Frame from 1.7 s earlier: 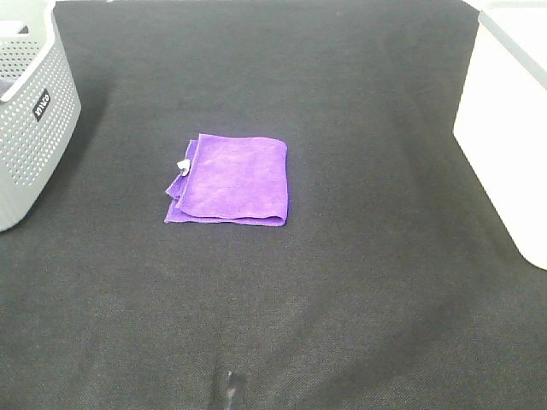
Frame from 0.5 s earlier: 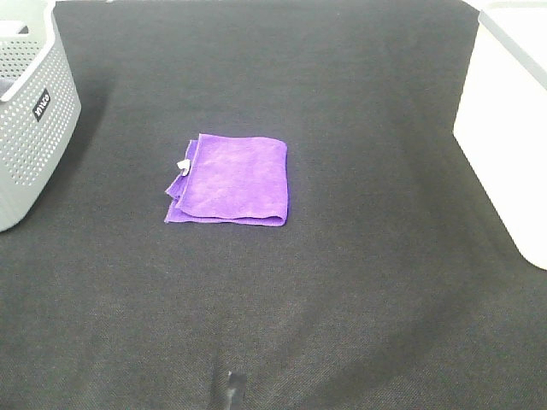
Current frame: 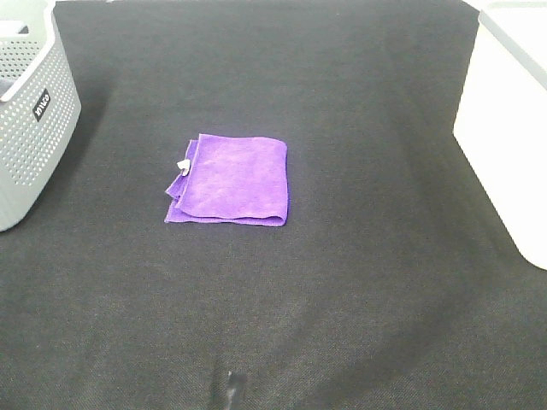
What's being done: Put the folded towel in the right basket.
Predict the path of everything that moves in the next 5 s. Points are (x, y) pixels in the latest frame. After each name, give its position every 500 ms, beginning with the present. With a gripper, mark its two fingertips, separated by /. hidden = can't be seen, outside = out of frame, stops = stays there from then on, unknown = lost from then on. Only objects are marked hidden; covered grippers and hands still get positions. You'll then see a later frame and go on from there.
black robot gripper: outside outside outside outside outside outside outside (260, 117)/(316, 148) (262, 136)/(315, 164) (243, 152)/(294, 176) (206, 157)/(255, 178)

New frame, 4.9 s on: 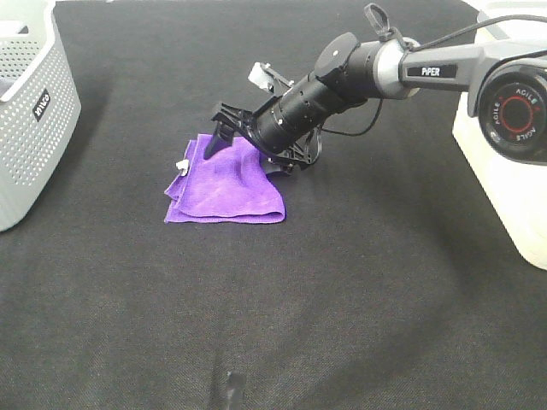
folded purple towel: (225, 181) (291, 114) (357, 47) hidden hidden hidden hidden hidden hidden hidden hidden

